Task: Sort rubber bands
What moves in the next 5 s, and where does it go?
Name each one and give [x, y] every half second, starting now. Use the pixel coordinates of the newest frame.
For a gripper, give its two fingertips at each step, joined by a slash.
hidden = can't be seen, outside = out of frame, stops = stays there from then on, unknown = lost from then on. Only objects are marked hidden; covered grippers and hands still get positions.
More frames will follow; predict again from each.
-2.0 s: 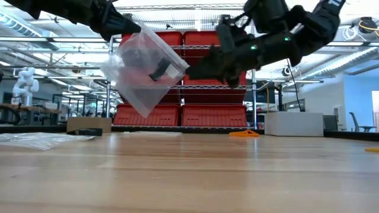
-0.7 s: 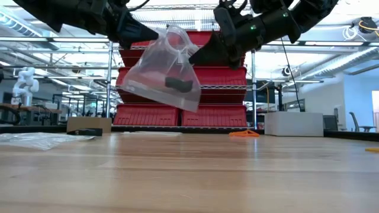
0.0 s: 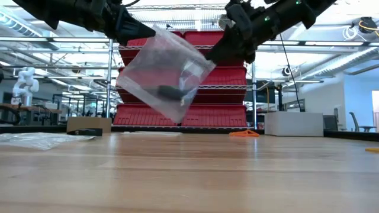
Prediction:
clear zip bag with white label: [166, 73] [147, 64] [130, 58] [122, 56] [121, 56] [124, 56] stops
black rubber band: [171, 93] [149, 84] [131, 79] hidden hidden hidden [130, 78] [125, 77] stops
black rubber band: [81, 132] [81, 132] [81, 132] [81, 131] [81, 128] [77, 86] [131, 22] [141, 20] [142, 21] [148, 26] [159, 33]
robot's left gripper: [154, 34]/[154, 34] [135, 29]/[135, 29] [115, 23]/[115, 23] [113, 23]/[113, 23] [113, 23]/[113, 23] [113, 24]/[113, 24] [116, 24]/[116, 24] stops
robot's right gripper: [205, 58]/[208, 61] [191, 54]/[194, 61] [110, 90]/[123, 96] [77, 113]/[95, 115] [81, 134]/[93, 134] [78, 91]/[78, 91] [137, 18]/[137, 18] [146, 21]/[146, 21] [145, 23]/[145, 23] [146, 25]/[146, 25] [142, 29]/[142, 29]

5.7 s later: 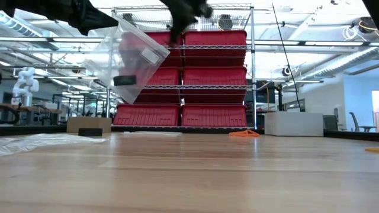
clear zip bag with white label: [126, 59] [127, 59] [127, 60] [127, 60] [127, 60] [127, 60] [128, 61] [129, 63] [134, 63] [136, 63] [137, 62]
black rubber band: [125, 80] [126, 80] [127, 81] [127, 82] [127, 82] [127, 82] [127, 83] [128, 86] [133, 85] [133, 85] [136, 83]
black rubber band: [173, 43] [193, 118] [194, 135] [194, 135] [194, 135] [194, 137] [187, 101] [164, 31] [155, 15] [149, 26] [152, 26]
robot's left gripper: [118, 26]/[118, 26] [119, 26]/[119, 26] [119, 27]/[119, 27] [120, 27]/[120, 27] [120, 27]/[120, 27] [120, 27]/[120, 27] [120, 28]/[120, 28] [122, 31]/[122, 31] [126, 29]/[126, 29] stops
robot's right gripper: [170, 45]/[171, 45] [195, 127]/[195, 127] [192, 137]/[195, 133] [214, 143]/[210, 133] [211, 137]/[203, 124] [200, 136]/[196, 130] [193, 106]/[193, 106] [166, 14]/[166, 14] [160, 12]/[160, 12] [154, 25]/[154, 25] [158, 25]/[158, 25]

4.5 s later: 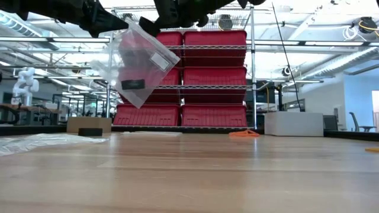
black rubber band: [133, 85] [136, 83] [134, 83] [134, 83] [137, 82] [132, 83] [127, 84] [124, 84] [133, 84] [135, 84] [137, 84]
black rubber band: [149, 26] [152, 26] [152, 25] [152, 23] [153, 23] [152, 28] [152, 33] [185, 68] [209, 129] [213, 132] [216, 135]
robot's right gripper: [154, 25]/[154, 25] [158, 25]/[158, 25] [158, 27]/[158, 27] [158, 20]/[158, 20] [159, 20]/[159, 20] [159, 22]/[159, 22] [156, 32]/[156, 32] [189, 64]/[189, 64] [214, 126]/[214, 126] [219, 131]/[220, 130] [227, 121]/[227, 118]

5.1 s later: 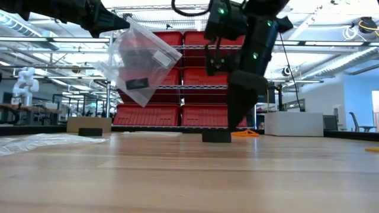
clear zip bag with white label: [138, 62] [138, 62] [138, 65] [138, 69] [138, 72] [140, 73] [142, 74] [145, 74] [146, 72] [128, 67] [107, 62]
black rubber band: [137, 84] [137, 84] [136, 88] [135, 92] [134, 95] [135, 96] [135, 97] [138, 97] [142, 97] [127, 91] [110, 84]
black rubber band: [217, 136] [219, 136] [200, 106] [180, 76] [161, 46] [157, 46] [153, 46] [152, 63] [152, 80] [136, 78] [118, 73]
robot's left gripper: [130, 28]/[130, 28] [130, 28]/[130, 28] [129, 32]/[129, 32] [130, 36]/[130, 36] [130, 36]/[130, 36] [131, 36]/[131, 36] [141, 37]/[141, 37] [142, 36]/[142, 36] [141, 36]/[141, 36] [122, 35]/[122, 35] [104, 30]/[104, 30]
robot's right gripper: [231, 129]/[231, 125] [229, 140]/[229, 139] [182, 52]/[182, 52] [172, 47]/[172, 47] [169, 48]/[169, 48] [168, 52]/[168, 52] [157, 46]/[157, 47] [159, 46]/[161, 48] [171, 33]/[174, 39] [176, 80]/[176, 88] [106, 92]/[114, 95]

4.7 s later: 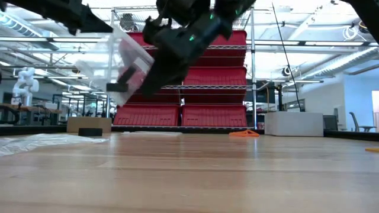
clear zip bag with white label: [116, 65] [105, 62] [103, 62] [103, 62] [104, 61] [111, 58] [117, 64] stops
black rubber band: [117, 88] [108, 84] [106, 84] [106, 84] [109, 81] [123, 71] [119, 89] [112, 91] stops
black rubber band: [126, 76] [117, 73] [115, 73] [115, 73] [117, 71] [124, 64] [123, 78] [118, 80] stops
black rubber band: [91, 132] [91, 132] [91, 132] [90, 132] [89, 115] [108, 49] [137, 23] [138, 36] [138, 34] stops
robot's left gripper: [112, 32]/[112, 32] [102, 29]/[102, 29] [101, 31]/[101, 31] [102, 30]/[102, 30] [101, 31]/[101, 31] [103, 32]/[103, 32] [109, 32]/[109, 32] [112, 32]/[112, 32] stops
robot's right gripper: [139, 92]/[142, 96] [97, 99]/[106, 102] [90, 125]/[100, 127] [92, 127]/[96, 128] [92, 120]/[92, 120] [120, 32]/[120, 32] [147, 23]/[147, 23] [145, 33]/[145, 33] [146, 31]/[146, 31] stops

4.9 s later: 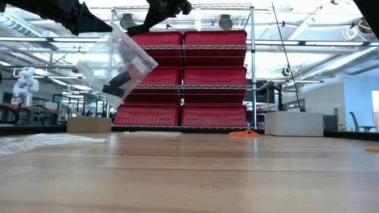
clear zip bag with white label: [117, 66] [114, 66] [118, 66] [120, 66] [121, 67] [122, 68] [118, 68] [120, 68] [130, 68] [128, 69] [126, 70]
black rubber band: [114, 91] [107, 92] [111, 91] [113, 93] [114, 93] [117, 93] [109, 92] [112, 92] [132, 93] [126, 96] [123, 95]
black rubber band: [120, 80] [115, 82] [118, 80] [120, 82] [122, 83] [124, 83] [117, 83] [119, 84] [137, 83] [133, 85] [130, 85]
black rubber band: [137, 30] [139, 38] [143, 40] [143, 38] [146, 38] [146, 37] [143, 43] [144, 54] [178, 98] [190, 137] [185, 137]
robot's left gripper: [112, 33]/[112, 33] [115, 34]/[115, 34] [118, 32]/[118, 32] [120, 34]/[120, 34] [120, 35]/[120, 34] [119, 35]/[119, 35] [120, 35]/[120, 35] stops
robot's right gripper: [145, 27]/[145, 27] [146, 35]/[146, 35] [150, 39]/[150, 39] [149, 34]/[149, 34] [153, 35]/[153, 35] [152, 32]/[152, 32] [152, 40]/[152, 40] [146, 45]/[146, 45] [188, 99]/[188, 99] [199, 140]/[200, 140] [173, 69]/[178, 70]

